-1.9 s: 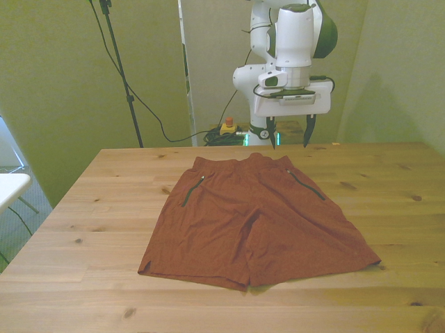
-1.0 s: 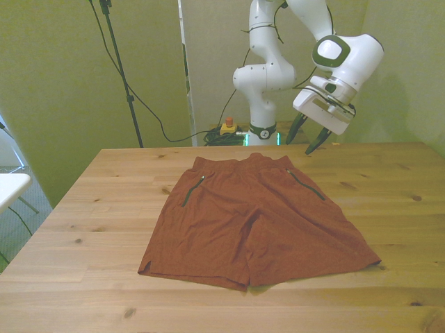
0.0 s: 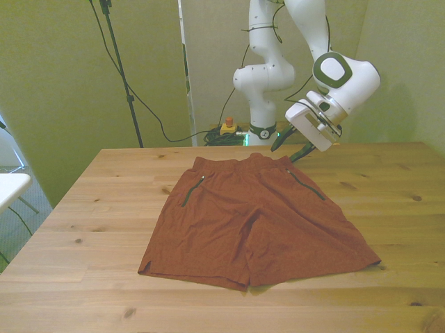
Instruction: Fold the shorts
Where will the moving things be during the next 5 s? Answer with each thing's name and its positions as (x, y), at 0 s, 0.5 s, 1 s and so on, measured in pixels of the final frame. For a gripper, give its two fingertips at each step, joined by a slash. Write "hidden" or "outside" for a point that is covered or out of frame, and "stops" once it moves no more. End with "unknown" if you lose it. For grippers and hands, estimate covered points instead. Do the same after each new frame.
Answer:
rust-brown shorts: (253, 225) (253, 225) (253, 225) (253, 225) (255, 224) (265, 220) (265, 215) (253, 210) (246, 213) stops
gripper: (274, 149)/(289, 161) (272, 151)/(287, 163) (275, 155)/(286, 163) (280, 160)/(285, 164) (292, 161)/(292, 161) (303, 149)/(303, 149) (281, 131)/(281, 131) (250, 117)/(250, 117) (224, 143)/(224, 143) (214, 154)/(218, 153) (206, 144)/(219, 145)

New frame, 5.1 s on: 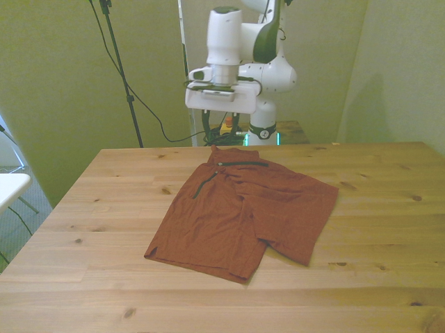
rust-brown shorts: (243, 214) (243, 214) (243, 214) (243, 214) (243, 214) (243, 214) (242, 214) (241, 214) (225, 221) (216, 220) (209, 215)
gripper: (212, 138)/(229, 140) (279, 147)/(301, 157) (306, 164)/(325, 173) (309, 175)/(328, 183) (301, 176)/(321, 185) (299, 185)/(314, 192) (304, 192)/(309, 194) (303, 195)/(303, 195) (248, 184)/(248, 184) (197, 178)/(197, 178) (166, 172)/(166, 172)

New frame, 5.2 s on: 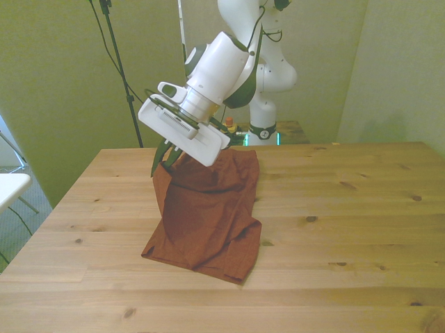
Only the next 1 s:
gripper: (153, 175)/(153, 175) (137, 169)/(145, 175) (219, 163)/(239, 168)

